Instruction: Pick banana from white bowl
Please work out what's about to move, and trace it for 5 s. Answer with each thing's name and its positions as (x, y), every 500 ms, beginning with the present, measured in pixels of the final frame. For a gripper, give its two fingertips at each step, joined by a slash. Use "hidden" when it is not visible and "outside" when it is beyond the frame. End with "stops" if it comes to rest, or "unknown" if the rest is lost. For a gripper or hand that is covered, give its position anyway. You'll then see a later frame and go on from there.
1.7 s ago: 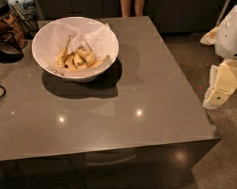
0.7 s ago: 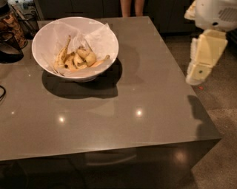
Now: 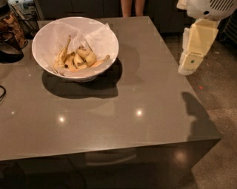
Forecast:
robot gripper: (184, 72)/(178, 6) (166, 60)/(160, 1) (152, 54)/(145, 0) (143, 52)/(135, 0) (131, 51)/(123, 2) (119, 52)/(110, 4) (113, 52)/(100, 3) (105, 53)/(91, 4) (98, 54)/(87, 8) (92, 54)/(88, 10) (87, 52)/(94, 12)

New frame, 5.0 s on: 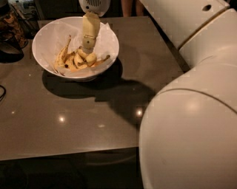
robot gripper: (87, 52)/(94, 12) (84, 55)/(96, 19) (80, 57)/(95, 23) (76, 58)/(93, 27) (73, 59)/(90, 30) (72, 59)/(90, 33) (75, 58)/(93, 36) (76, 58)/(93, 38) (75, 57)/(92, 39) (75, 58)/(90, 42) (77, 58)/(88, 47)

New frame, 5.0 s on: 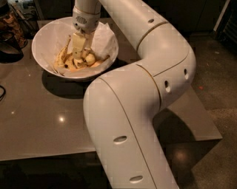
spotted yellow banana: (87, 56) (87, 56) (88, 56) (89, 55) (89, 54) (90, 50) (91, 47) (91, 45) (89, 44) (88, 45) (85, 42)
robot gripper: (77, 58)/(88, 47) (80, 61)/(91, 50) (82, 61)/(91, 51) (83, 59)/(91, 52) (84, 57)/(90, 51) (83, 53)/(89, 47) (83, 49)/(88, 43) (82, 47)/(87, 40) (79, 43)/(84, 35) (76, 38)/(82, 30) (73, 33)/(80, 25)

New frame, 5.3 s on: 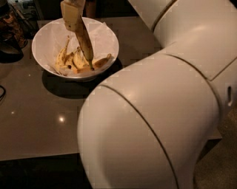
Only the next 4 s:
spotted yellow banana: (83, 40) (81, 39) (80, 39) (79, 40) (78, 41) (80, 43) (86, 51) (88, 51) (95, 58)
robot gripper: (71, 30)/(78, 22) (69, 29)/(76, 20) (67, 28)/(75, 20) (66, 28)/(74, 20) (65, 28)/(73, 20) (67, 30)/(75, 22) (74, 37)/(83, 28) (77, 36)/(87, 28) (85, 44)/(94, 35)

